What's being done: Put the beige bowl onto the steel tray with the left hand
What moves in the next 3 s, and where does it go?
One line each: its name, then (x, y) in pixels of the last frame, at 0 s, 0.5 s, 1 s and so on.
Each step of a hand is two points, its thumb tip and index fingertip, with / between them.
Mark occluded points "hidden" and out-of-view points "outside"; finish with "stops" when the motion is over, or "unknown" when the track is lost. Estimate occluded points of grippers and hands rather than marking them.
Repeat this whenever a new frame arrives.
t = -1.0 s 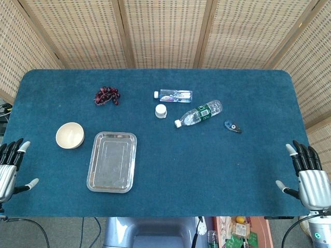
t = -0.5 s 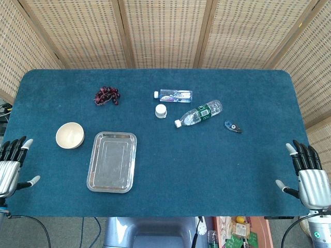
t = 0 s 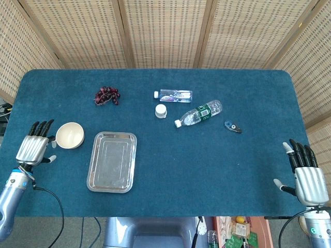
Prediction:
beige bowl: (70, 135) (69, 135) (71, 132) (86, 138) (105, 155) (106, 158) (106, 158)
left robot hand: (55, 157)/(54, 146) (64, 149)/(63, 142) (68, 146)/(68, 142) (80, 152)/(81, 147) (95, 168)/(100, 160) (89, 171)/(100, 149) (69, 168)/(71, 131)

